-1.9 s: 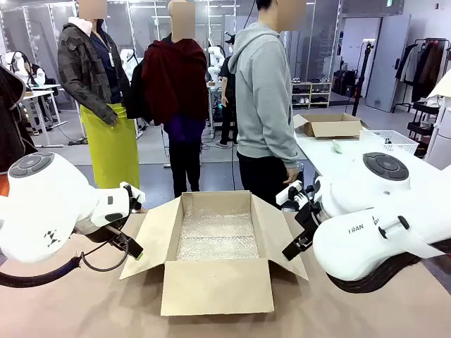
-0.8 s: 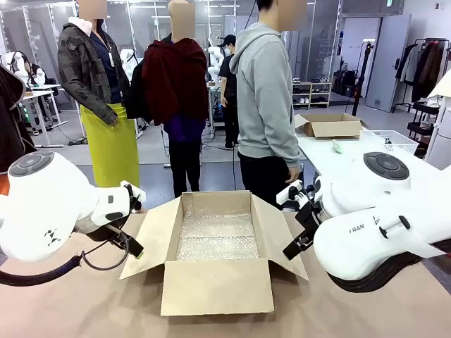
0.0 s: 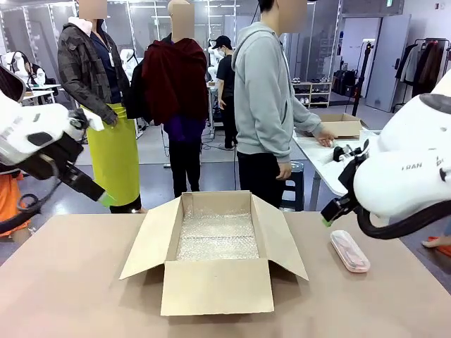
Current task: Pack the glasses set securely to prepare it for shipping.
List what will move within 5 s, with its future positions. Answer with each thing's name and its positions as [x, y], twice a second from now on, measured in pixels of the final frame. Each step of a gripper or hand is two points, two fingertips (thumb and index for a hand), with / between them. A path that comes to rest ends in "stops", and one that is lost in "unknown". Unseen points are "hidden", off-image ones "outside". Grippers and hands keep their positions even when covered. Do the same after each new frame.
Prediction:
pink glasses case: [350, 251] [350, 251] [350, 251] [350, 251] [350, 251] [350, 251] [350, 250] [350, 247] [349, 230] [338, 220] [332, 222]
green glasses case: [337, 146] [322, 142] [310, 129] [313, 129] [318, 124] [322, 118] [318, 114] [317, 112] hidden hidden hidden
hand on the left: [290, 175]/[281, 180] [308, 155]/[305, 163] [380, 126]/[381, 134] [385, 129]/[387, 137] [377, 119]/[377, 126] [329, 109]/[329, 117] [321, 108]/[322, 114] [324, 107]/[322, 114] [327, 118]/[325, 125] outside outside
hand on the right: [328, 144]/[335, 141] [318, 138]/[319, 143] [306, 125]/[305, 132] outside outside outside outside outside outside outside outside
robot's left gripper: [109, 203]/[91, 189] [91, 196]/[76, 182] [96, 202]/[80, 188] stops
robot's right gripper: [355, 212]/[328, 222] [375, 220]/[344, 225] [373, 236]/[342, 237] [371, 237]/[340, 237] [369, 242]/[338, 241] [362, 250]/[333, 248] [356, 256]/[338, 254] [357, 254]/[338, 252] [358, 230]/[337, 230] [338, 221]/[323, 227] [324, 222]/[325, 234]

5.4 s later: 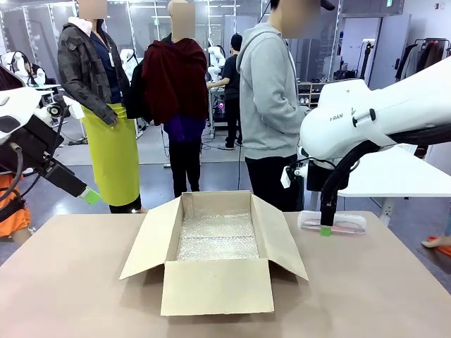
pink glasses case: [332, 223] [305, 210] [257, 204] [226, 211] [222, 217] [223, 223] stops
robot's right gripper: [327, 223]/[325, 235] [301, 210]/[301, 222] [245, 200]/[247, 212] [220, 209]/[222, 220] [218, 217]/[219, 228] [220, 223]/[220, 233] [218, 220]/[219, 233] [218, 218]/[219, 233] [219, 218]/[219, 233] [219, 217]/[219, 232] [228, 194]/[227, 210]

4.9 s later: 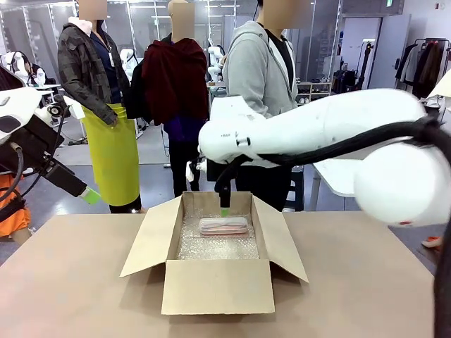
robot's right gripper: [224, 199]/[224, 214] [251, 185]/[246, 201] [315, 185]/[298, 199] [377, 192]/[347, 201] [381, 193]/[350, 202] stops

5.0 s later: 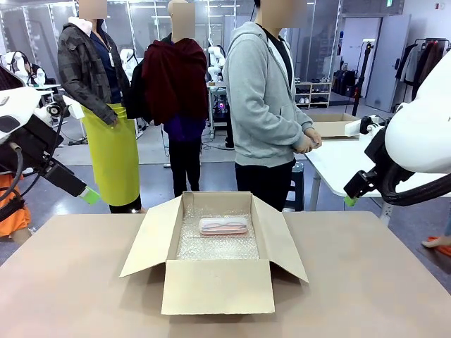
green glasses case: hidden hidden hidden hidden hidden hidden hidden hidden hidden [326, 167] [334, 201]
hand on the left: [314, 143]/[310, 150] [314, 143]/[309, 150] [314, 143]/[309, 150] [314, 143]/[309, 150] [314, 143]/[309, 150] [314, 143]/[310, 150] [315, 144]/[311, 151] [315, 146]/[311, 153] [316, 151]/[311, 158] [326, 165]/[327, 172] [330, 205]/[335, 198]
hand on the right: [316, 139]/[319, 146] [316, 139]/[319, 146] [316, 139]/[319, 146] [316, 139]/[319, 146] [316, 139]/[319, 146] [317, 139]/[319, 147] [318, 140]/[320, 147] [318, 142]/[321, 150] [318, 147]/[321, 155] [318, 150]/[320, 157] [313, 153]/[316, 160]

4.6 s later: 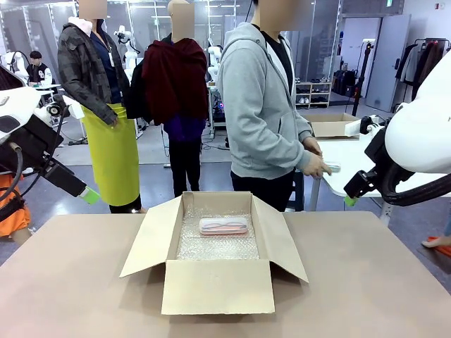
green glasses case: [326, 167] [336, 210] [343, 234] [348, 244] [351, 250] [351, 250] [351, 250] [351, 250] [351, 250] [351, 250] [353, 246]
hand on the left: [328, 168]/[330, 175] [330, 215]/[336, 204] [329, 228]/[338, 215] [326, 220]/[340, 214] [308, 207]/[322, 208] [267, 187]/[275, 195] [312, 174]/[326, 176] [318, 159]/[330, 163] [323, 135]/[325, 143] [316, 125]/[319, 133] [315, 136]/[315, 145]
hand on the right: [318, 151]/[320, 158] [312, 154]/[315, 160] [310, 153]/[313, 159] [310, 149]/[313, 156] [312, 144]/[314, 151] [316, 137]/[318, 144] [313, 136]/[314, 143] [309, 134]/[311, 140] [304, 130]/[308, 134] outside [307, 123]/[313, 125]
robot's right gripper: [380, 193]/[349, 202] [380, 193]/[349, 202] [380, 193]/[349, 202] [380, 194]/[349, 202] [383, 201]/[351, 207] [378, 216]/[347, 218] [377, 232]/[346, 231] [372, 248]/[342, 246] [366, 256]/[337, 254] [361, 259]/[337, 257] [355, 259]/[345, 259]

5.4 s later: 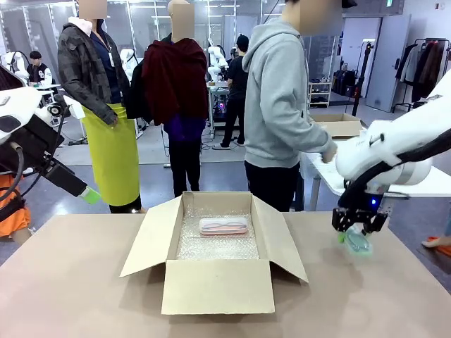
green glasses case: [355, 236] [358, 224] [358, 213] [339, 204] [285, 193] [239, 204] [225, 224] [221, 243] [221, 250] stops
hand on the left: [331, 153]/[326, 162] [338, 165]/[341, 167] [342, 174]/[351, 172] [335, 173]/[344, 170] [330, 168]/[339, 164] [338, 154]/[345, 152] outside outside outside outside outside
robot's right gripper: [362, 247]/[342, 245] [369, 221]/[347, 220] [369, 222]/[348, 222] [343, 204]/[327, 210] [288, 194]/[282, 205] [240, 202]/[238, 213] [228, 224]/[227, 235] [223, 243]/[223, 254] [223, 241]/[222, 256] [223, 234]/[222, 251] [223, 236]/[222, 252]

